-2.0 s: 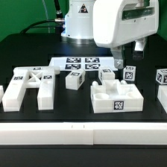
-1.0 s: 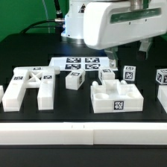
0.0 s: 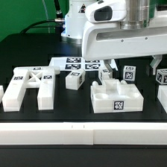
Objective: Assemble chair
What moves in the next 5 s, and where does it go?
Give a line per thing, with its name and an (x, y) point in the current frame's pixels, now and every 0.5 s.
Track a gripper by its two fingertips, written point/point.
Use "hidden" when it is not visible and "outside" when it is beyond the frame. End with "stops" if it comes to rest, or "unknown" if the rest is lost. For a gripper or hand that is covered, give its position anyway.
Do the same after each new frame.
white chair seat: (117, 97) (117, 97) (117, 97) (118, 96) (115, 95) (109, 95) (110, 101) (118, 109) (126, 114) (134, 112) (138, 112)
gripper: (116, 77)/(147, 74) (117, 82)/(147, 79) (119, 93)/(147, 90) (124, 94)/(141, 92) (125, 94)/(139, 93) (129, 94)/(136, 93) (129, 102)/(135, 101) (136, 107)/(140, 106) (145, 114)/(148, 113) (154, 116)/(156, 116) (160, 118)/(163, 118)

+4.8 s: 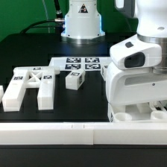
gripper: (161, 118)/(163, 118) (148, 119)/(163, 118) (136, 101)/outside (135, 98)/outside (150, 75)/outside (157, 75)/outside (133, 60)/(159, 57) (126, 59)/(153, 56) (96, 65)/(121, 64) (95, 65)/(120, 62) (91, 63)/(116, 62)

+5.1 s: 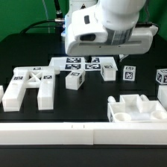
white chair leg: (108, 72) (108, 72) (108, 72) (108, 72) (107, 72) (106, 72) (109, 63) (111, 61) (115, 51) (121, 47) (127, 45)
gripper: (91, 61)/(115, 60) (93, 65)/(117, 64) (94, 68)/(118, 67) (95, 70)/(118, 68) (99, 70)/(113, 69) (101, 70)/(112, 69) (102, 62)/(113, 62) (105, 57)/(116, 57) (109, 48)/(121, 47) (111, 48)/(124, 47) (120, 37)/(134, 37)

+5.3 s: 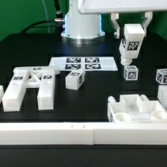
white chair seat: (138, 112) (138, 112) (138, 112) (138, 112) (138, 112) (139, 112) (138, 111) (141, 111) (144, 112) stops
white chair leg: (131, 44) (143, 57) (154, 75) (155, 78) (160, 84) (165, 91) (165, 95) (166, 97) (166, 99) stops
gripper: (123, 37)/(138, 37) (132, 45)/(147, 45) (145, 67)/(160, 66) (146, 71)/(162, 70) (157, 80)/outside (160, 83)/outside (157, 86)/outside (162, 90)/outside (163, 90)/outside (153, 90)/outside (152, 72)/outside

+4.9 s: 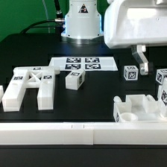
gripper: (152, 76)/outside (151, 76)/outside (148, 81)/outside (152, 87)/outside (160, 88)/outside (163, 87)/outside (166, 85)/outside outside outside outside outside

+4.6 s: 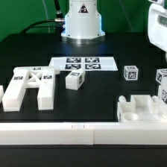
gripper: outside outside (161, 82)/outside (155, 87)/outside (158, 89)/outside (165, 88)/outside (164, 87)/outside (165, 86)/outside outside outside (159, 83)/outside

